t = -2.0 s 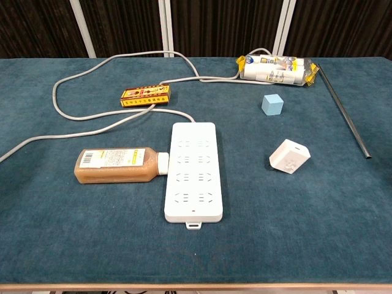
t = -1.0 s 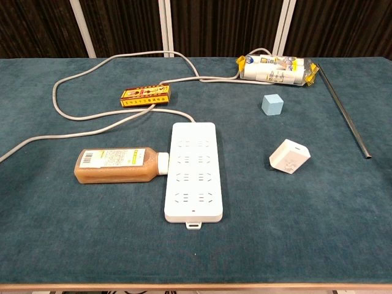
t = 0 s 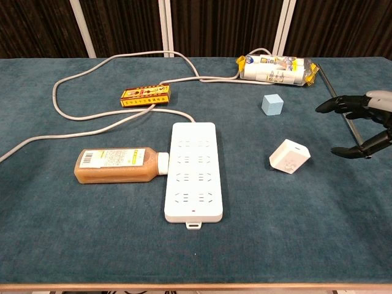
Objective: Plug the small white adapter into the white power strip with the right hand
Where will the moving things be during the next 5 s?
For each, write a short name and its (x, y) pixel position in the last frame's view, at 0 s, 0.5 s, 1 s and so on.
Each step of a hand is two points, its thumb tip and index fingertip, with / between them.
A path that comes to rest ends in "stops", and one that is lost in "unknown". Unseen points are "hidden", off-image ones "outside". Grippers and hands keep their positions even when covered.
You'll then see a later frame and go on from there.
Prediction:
small white adapter: (289, 156) (289, 156) (289, 156) (289, 156) (289, 156) (289, 156) (289, 157) (288, 156) (285, 149) (269, 134) (240, 124)
black and silver robot hand: (332, 150)/(316, 110) (316, 157)/(300, 125) (299, 162)/(287, 136) (293, 163)/(285, 140) (290, 165)/(285, 141) (288, 165)/(284, 143) (290, 166)/(288, 143) (288, 164)/(286, 141) (287, 158)/(280, 134) (271, 141)/(264, 118) (242, 130)/(237, 108)

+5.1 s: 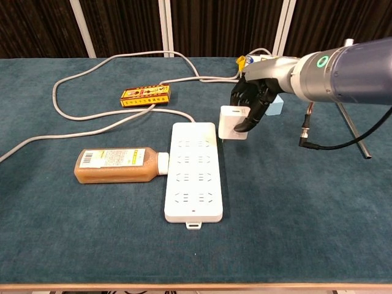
small white adapter: (233, 123) (223, 115) (216, 119) (211, 123) (211, 125) (210, 127) (209, 129) (208, 130) (207, 130) (206, 131) (204, 131)
black and silver robot hand: (235, 129)/(232, 107) (224, 122)/(221, 100) (217, 125)/(214, 104) (213, 130)/(210, 108) (212, 132)/(209, 111) (211, 134)/(208, 112) (211, 135)/(208, 113) (209, 136)/(207, 114) (208, 137)/(205, 115) (207, 138)/(204, 116) (204, 138)/(202, 116)

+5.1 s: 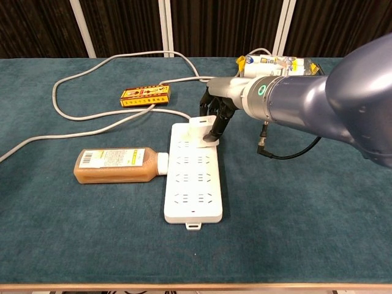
small white adapter: (203, 131) (206, 132) (207, 134) (208, 135) (209, 135) stops
black and silver robot hand: (204, 138)/(202, 116) (205, 140)/(202, 118) (206, 142)/(203, 119) (208, 143)/(203, 120) (211, 141)/(204, 119) (222, 138)/(211, 119) (236, 120)/(222, 107) (250, 87)/(238, 77) (263, 70)/(259, 56) (267, 74)/(273, 65) (273, 58)/(280, 52)

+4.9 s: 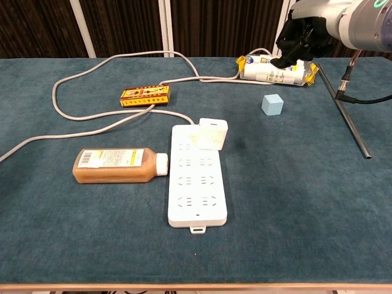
black and silver robot hand: (271, 62)/(280, 49) (260, 76)/(265, 73) (242, 106)/(244, 101) (227, 114)/(228, 108) (214, 112)/(213, 105) (208, 117)/(207, 110) (203, 121)/(202, 114) (202, 125)/(201, 117) (199, 128)/(198, 120) (193, 128)/(192, 120) (192, 128)/(191, 120)

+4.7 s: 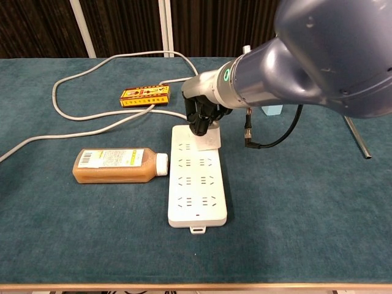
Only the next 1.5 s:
black and silver robot hand: (192, 128)/(190, 120) (192, 128)/(191, 120) (194, 128)/(193, 119) (220, 74)/(214, 63)

